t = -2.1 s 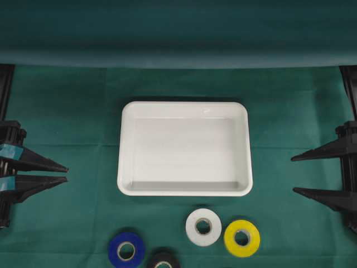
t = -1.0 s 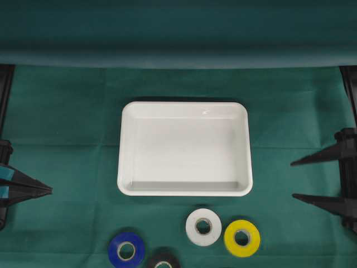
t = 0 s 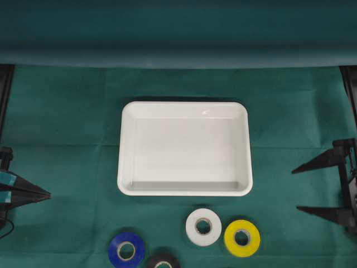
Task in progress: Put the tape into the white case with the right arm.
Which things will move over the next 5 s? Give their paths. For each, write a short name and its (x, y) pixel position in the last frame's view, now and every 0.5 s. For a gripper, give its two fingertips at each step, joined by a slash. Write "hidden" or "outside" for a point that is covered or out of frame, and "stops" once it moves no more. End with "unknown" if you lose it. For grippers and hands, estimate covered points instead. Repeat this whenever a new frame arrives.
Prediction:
right gripper: (292, 172)/(296, 207) (286, 189)/(293, 223) (281, 205)/(291, 239) (275, 222)/(288, 255) (237, 237)/(250, 259) (198, 253)/(213, 264) (160, 267)/(175, 267) outside outside outside outside

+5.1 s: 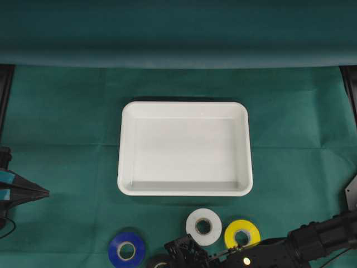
black tape roll: (162, 267) (159, 267) (160, 255) (170, 203) (185, 152) (189, 134) (188, 142) stops
right gripper: outside outside (159, 258)/(164, 261) (169, 208)/(171, 219) (184, 157)/(184, 168) (188, 139)/(189, 149) (189, 145)/(190, 156) (194, 137)/(195, 163) (244, 144)/(241, 173) (274, 156)/(271, 185) (282, 182)/(286, 212)

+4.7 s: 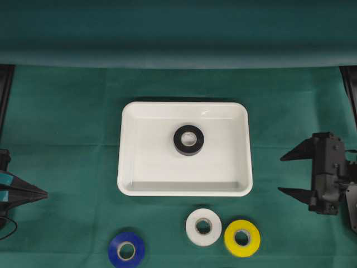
right gripper: (280, 160)/(278, 189) (284, 197)/(291, 229) (292, 233)/(307, 262) (283, 248)/(301, 267) (257, 263)/(278, 267) outside outside outside outside outside outside

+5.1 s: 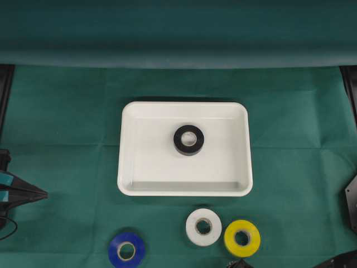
teal tape roll: hidden hidden (169, 267) (164, 235) (159, 201) (155, 168) stops
right gripper: outside outside outside outside outside (152, 160)/(157, 186) (168, 158)/(173, 187) (215, 160)/(219, 191) (268, 166)/(271, 195) (277, 179)/(281, 209) (276, 197)/(284, 228)

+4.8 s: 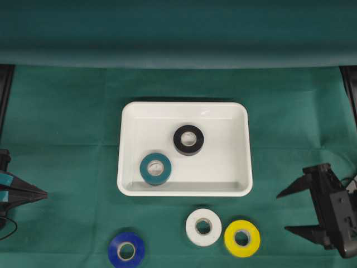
blue tape roll: (127, 251) (127, 251) (127, 251) (127, 251) (127, 251) (127, 251) (127, 251) (127, 251) (126, 251) (125, 248) (124, 242)
right gripper: (276, 197)/(284, 228) (276, 197)/(283, 227) (241, 206)/(249, 237) (196, 223)/(206, 252) (151, 239)/(162, 267) (140, 243)/(151, 267) (129, 247)/(140, 267) (119, 251)/(129, 267) (122, 255)/(128, 267) (122, 254)/(127, 265) (122, 248)/(126, 259)

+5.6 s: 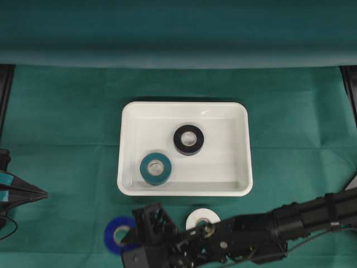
blue tape roll: (122, 236) (135, 182) (143, 144) (149, 133) (153, 136) stops
right gripper: (121, 242)/(125, 253) (133, 187)/(135, 199) (142, 148)/(142, 160) (148, 135)/(147, 151) (152, 133)/(151, 157) (185, 135)/(184, 162) (218, 138)/(216, 167) (257, 144)/(254, 173) (283, 157)/(281, 187) (286, 181)/(289, 211) (288, 201)/(296, 232)

